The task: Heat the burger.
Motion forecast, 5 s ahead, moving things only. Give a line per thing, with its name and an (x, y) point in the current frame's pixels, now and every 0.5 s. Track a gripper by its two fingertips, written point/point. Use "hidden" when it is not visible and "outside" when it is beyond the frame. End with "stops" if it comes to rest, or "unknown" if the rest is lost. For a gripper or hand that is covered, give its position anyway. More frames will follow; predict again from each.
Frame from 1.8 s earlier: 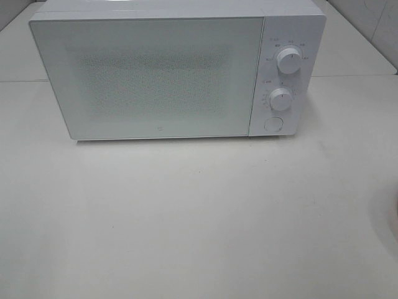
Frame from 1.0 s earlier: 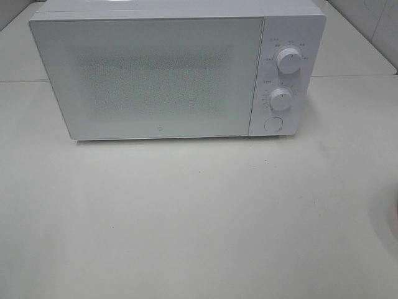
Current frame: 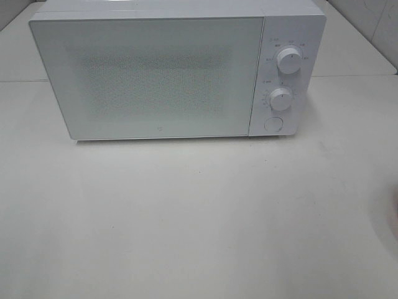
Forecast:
black robot gripper: outside outside outside (367, 17)/(377, 17) (349, 62)/(357, 62) (308, 95)/(315, 96) (298, 110)/(305, 111) (305, 112)/(309, 108) (304, 125)/(306, 120) (302, 136)/(302, 131) (286, 143)/(286, 138)

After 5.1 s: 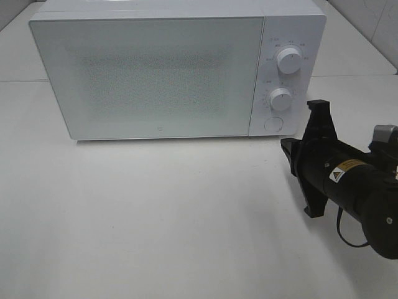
white microwave door: (155, 80) (155, 80) (155, 80) (155, 80) (155, 80) (155, 81) (141, 98) (117, 126) (107, 134) stops
black robot gripper: (282, 145)/(282, 140) (277, 129)/(278, 124) (276, 128)/(276, 123) (274, 126)/(274, 121) (271, 126)/(271, 121) (267, 126)/(268, 121) (266, 126)/(267, 121) (266, 126)/(266, 121) (266, 126)/(267, 121) (275, 118)/(276, 113) (282, 126)/(283, 121)

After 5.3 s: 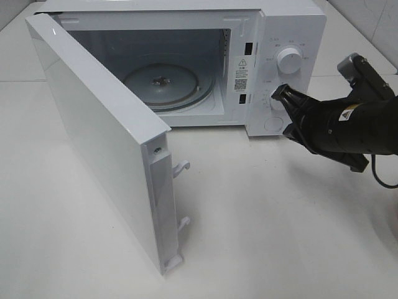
black robot gripper: (285, 133)/(287, 128) (297, 178)/(297, 171) (338, 182)/(339, 173) (380, 185)/(381, 174) (394, 193)/(397, 181) (389, 204)/(395, 193) (392, 208)/(397, 196) (393, 216)/(397, 202) (381, 229)/(394, 213) (382, 239)/(394, 220) (394, 238)/(397, 220)

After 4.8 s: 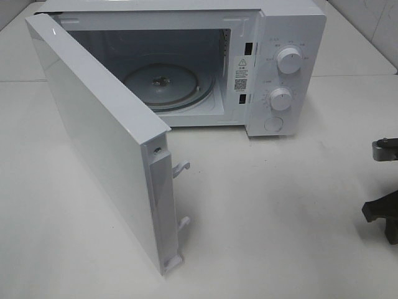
pink plate: hidden hidden hidden hidden hidden hidden hidden hidden (397, 184) (397, 184) (389, 185)
burger with lettuce: hidden hidden hidden hidden hidden hidden hidden hidden hidden (397, 159) (387, 161)
black robot gripper: (392, 242)/(397, 221) (397, 234)/(397, 218) (397, 232)/(397, 222) (397, 232)/(397, 222) (397, 222)/(397, 214) (397, 217)/(397, 210) (397, 216)/(397, 209) (397, 215)/(397, 207) (397, 215)/(397, 207) (397, 209)/(397, 201) (397, 202)/(397, 194)

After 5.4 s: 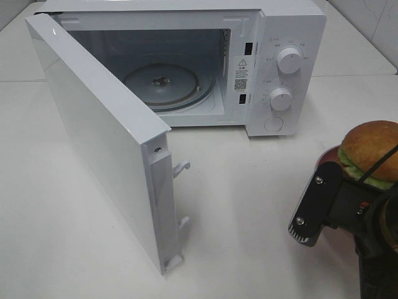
pink plate: (382, 186) (346, 173) (326, 156) (298, 154) (269, 153) (250, 150) (238, 151) (229, 150) (212, 133) (198, 123) (185, 105)
burger with lettuce: (378, 162) (334, 149) (307, 128) (277, 130) (246, 131) (224, 130) (212, 133) (206, 133) (192, 116) (180, 106) (169, 87)
black robot gripper: (397, 196)/(397, 188) (375, 174)/(376, 165) (353, 154)/(354, 145) (328, 150)/(328, 141) (303, 147)/(302, 137) (287, 142)/(285, 132) (279, 140)/(277, 130) (272, 135)/(269, 125) (252, 115)/(249, 105) (237, 103)/(234, 94) (224, 85)/(222, 76)

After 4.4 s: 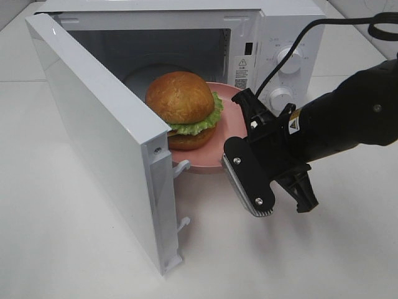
pink plate: (201, 128) (187, 105) (181, 101) (176, 98) (170, 90) (167, 80) (168, 77) (169, 79) (170, 82) stops
burger with lettuce: (183, 110) (170, 87) (163, 85) (157, 83) (152, 75) (152, 62) (154, 58) (154, 60) (153, 64) stops
black robot gripper: (239, 108)/(237, 98) (226, 86)/(224, 77) (216, 83)/(214, 74) (206, 79)/(204, 70) (199, 73)/(197, 64) (196, 66)/(195, 57) (194, 66)/(193, 58) (192, 69)/(192, 61) (196, 77)/(196, 60) (202, 84)/(202, 56) (211, 87)/(212, 49)

